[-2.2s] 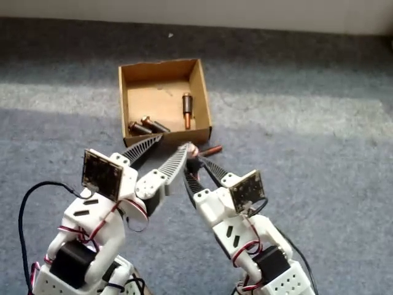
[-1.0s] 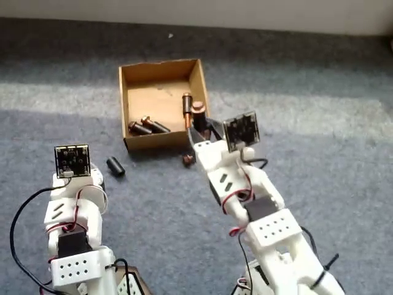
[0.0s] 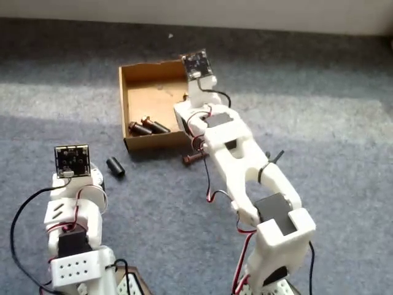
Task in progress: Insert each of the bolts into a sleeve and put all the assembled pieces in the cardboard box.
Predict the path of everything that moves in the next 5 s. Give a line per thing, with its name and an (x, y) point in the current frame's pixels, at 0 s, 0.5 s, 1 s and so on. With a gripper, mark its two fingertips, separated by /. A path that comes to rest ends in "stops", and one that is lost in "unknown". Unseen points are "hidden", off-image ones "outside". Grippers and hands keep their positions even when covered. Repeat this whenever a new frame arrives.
black sleeve: (115, 167) (115, 167) (115, 167) (115, 167) hidden hidden (157, 179) (189, 190) (212, 201) (223, 210) (227, 218)
left gripper: (82, 165)/(92, 165) (57, 171)/(67, 170) (38, 176)/(47, 175) (38, 176)/(47, 175) (38, 176)/(47, 175) (38, 176)/(47, 175) (38, 176)/(47, 175) (38, 176)/(47, 175) (38, 176)/(47, 175) (41, 174)/(50, 173) (45, 172)/(55, 170)
right gripper: (180, 121)/(196, 115) (153, 155)/(169, 145) (123, 179)/(139, 165) (112, 174)/(128, 159) (110, 174)/(125, 160) (114, 171)/(125, 163) (142, 178)/(153, 170) (180, 191)/(193, 184) (205, 201)/(217, 195) (215, 210)/(228, 205) (219, 218)/(232, 213)

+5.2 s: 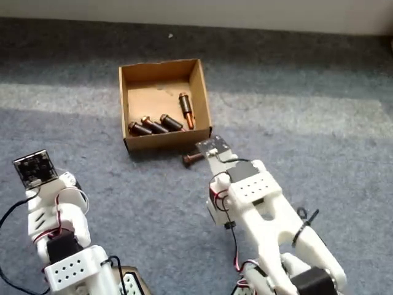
copper bolt: (202, 155) (202, 155) (202, 155) hidden hidden hidden hidden (166, 159) (154, 162) (140, 167) (129, 170)
left gripper: (47, 171)/(56, 169) (105, 150)/(116, 151) (172, 151)/(182, 157) (192, 148)/(206, 163) (205, 148)/(213, 159) (204, 148)/(209, 155) (184, 146)/(190, 149) (164, 144)/(172, 144) (145, 149)/(152, 147) (126, 157)/(133, 153) (111, 164)/(117, 158)
right gripper: (221, 221)/(234, 216) (242, 201)/(255, 200) (270, 190)/(283, 193) stops

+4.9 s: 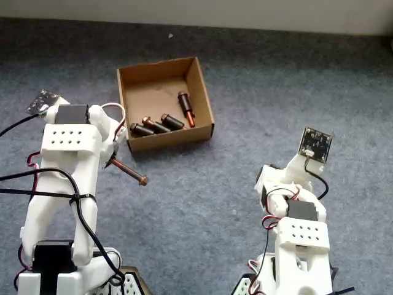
copper bolt: (128, 171) (130, 169) (119, 175) (119, 175) (119, 175) (119, 175) (119, 175) hidden hidden hidden (140, 108)
left gripper: (111, 163)/(117, 158) (112, 164)/(117, 158) (102, 166)/(133, 133) (96, 155)/(132, 162) (102, 155)/(124, 182) (115, 164)/(121, 198) (124, 169)/(128, 194) (127, 173)/(129, 181) (128, 163)/(131, 171) (138, 135)/(146, 140) (134, 105)/(147, 108)
right gripper: (270, 190)/(284, 193) (270, 190)/(284, 193) (270, 190)/(284, 193) (270, 190)/(284, 193) (270, 190)/(284, 193) (270, 190)/(284, 193) (270, 190)/(284, 193) (270, 190)/(284, 193) (268, 190)/(281, 193) (249, 187)/(262, 188) (202, 173)/(217, 168)

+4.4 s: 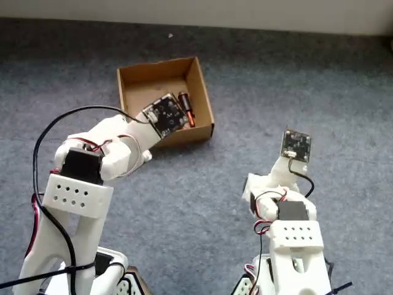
copper bolt: hidden (140, 108) (157, 113) (174, 124) (177, 142) (178, 147) (182, 149) (200, 155) (217, 160) (224, 154) (216, 120)
black sleeve: hidden (201, 170) (193, 161) (183, 164) hidden hidden (184, 162) (201, 162) (217, 162) (224, 155) (215, 120)
left gripper: (139, 141)/(146, 146) (135, 111)/(147, 114) (149, 106)/(164, 107) (166, 116)/(182, 120) (170, 133)/(186, 138) (170, 137)/(189, 142) (162, 140)/(183, 144) (124, 148)/(146, 149) (86, 156)/(108, 155) (102, 164)/(115, 165) (110, 168)/(118, 169)
right gripper: (258, 190)/(271, 192) (211, 175)/(226, 172) (185, 162)/(200, 155) (176, 167)/(190, 157) (174, 167)/(188, 157) (175, 167)/(189, 157) (178, 166)/(193, 157) (193, 162)/(209, 156) (209, 159)/(225, 155) (215, 152)/(231, 148) (206, 119)/(223, 115)

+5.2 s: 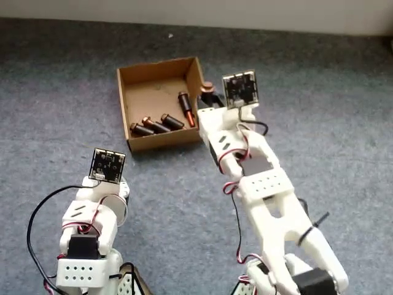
copper bolt: (209, 100) hidden (190, 117) stops
black sleeve: (208, 98) hidden (190, 116) stops
copper bolt with black sleeve: (187, 109) hidden (174, 112) stops
left gripper: (111, 168)/(119, 170) (111, 168)/(119, 170) (111, 168)/(119, 170) (111, 168)/(119, 170) (111, 168)/(119, 170) (111, 168)/(119, 170) (111, 168)/(119, 170) (111, 168)/(119, 170) (111, 178)/(119, 180) (111, 204)/(119, 206) (111, 204)/(119, 206)
right gripper: (199, 99)/(216, 95) (188, 92)/(206, 91) (186, 106)/(204, 103) (194, 124)/(208, 120) (212, 149)/(225, 146) (228, 169)/(237, 167) (230, 181)/(237, 179) (230, 199)/(236, 196) (232, 211)/(238, 208) stops

